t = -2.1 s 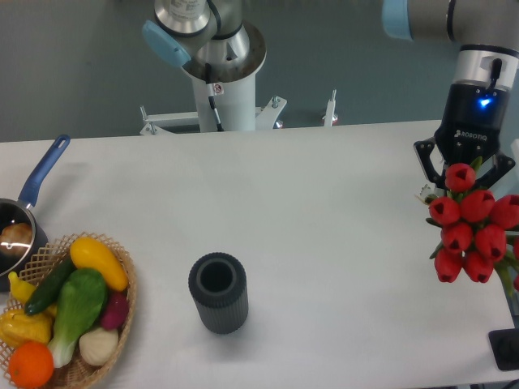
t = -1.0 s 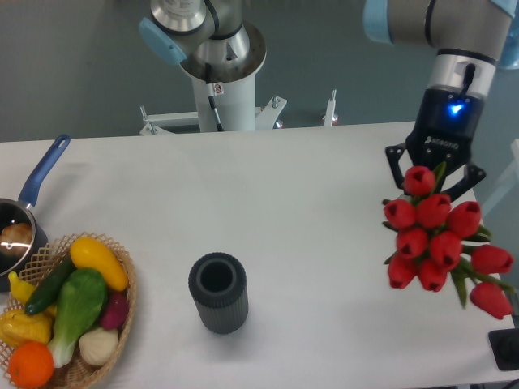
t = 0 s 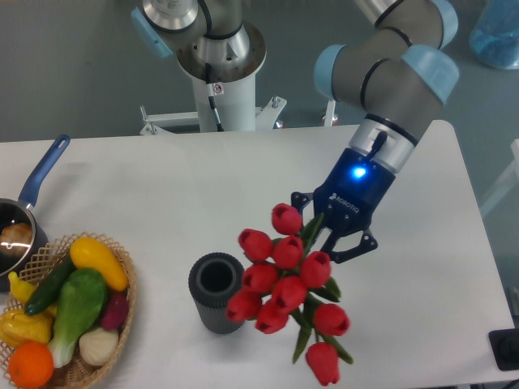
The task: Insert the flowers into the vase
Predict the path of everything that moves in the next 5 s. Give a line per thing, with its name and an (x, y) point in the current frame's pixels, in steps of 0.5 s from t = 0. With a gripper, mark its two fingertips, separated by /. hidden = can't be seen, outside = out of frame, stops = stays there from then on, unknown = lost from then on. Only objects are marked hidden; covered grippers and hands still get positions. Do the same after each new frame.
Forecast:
red tulip bouquet: (289, 282) (263, 266) (232, 247) (205, 230) (202, 222) (203, 222) (204, 223) (208, 232) (212, 243) (217, 251) (220, 255)
gripper: (302, 281)/(292, 274) (282, 277)/(273, 270) (252, 268)/(244, 259) (223, 263)/(215, 254) (213, 251)/(206, 242) (209, 251)/(202, 242) (210, 256)/(203, 247) (212, 260)/(205, 251) (216, 270)/(209, 260) (221, 276)/(214, 266) (224, 281)/(217, 272)

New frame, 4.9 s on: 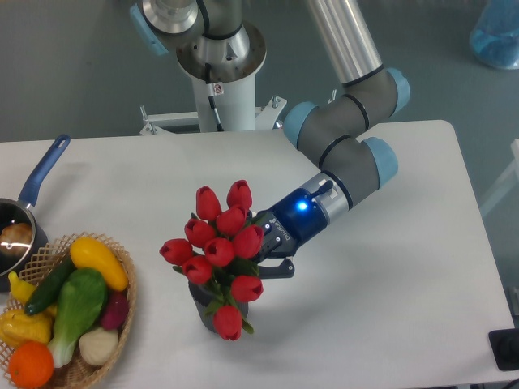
red tulip bouquet: (220, 255) (218, 254) (216, 254) (215, 255) (215, 257) (215, 259) (213, 267) (212, 269) (216, 269) (212, 277) (212, 277)
gripper: (223, 281)/(216, 272) (222, 279)/(215, 270) (222, 279)/(215, 270) (221, 281)/(214, 272) (222, 283)/(215, 273) (222, 284)/(215, 274) (226, 286)/(215, 272) (229, 289)/(214, 269) (236, 291)/(215, 264) (257, 292)/(223, 252) (285, 276)/(248, 240)

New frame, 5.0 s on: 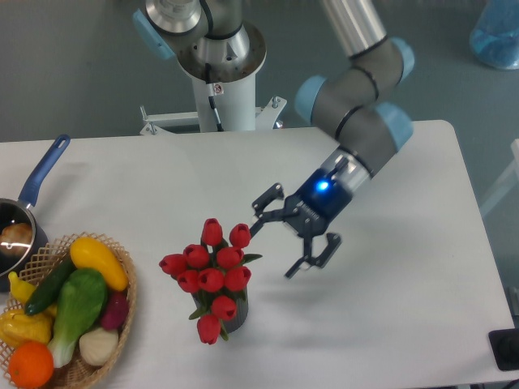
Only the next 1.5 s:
red tulip bouquet: (212, 277) (212, 277) (212, 271) (212, 263)
gripper: (285, 276)/(248, 240) (363, 240)/(317, 217) (433, 148)/(377, 147) (459, 87)/(406, 82)

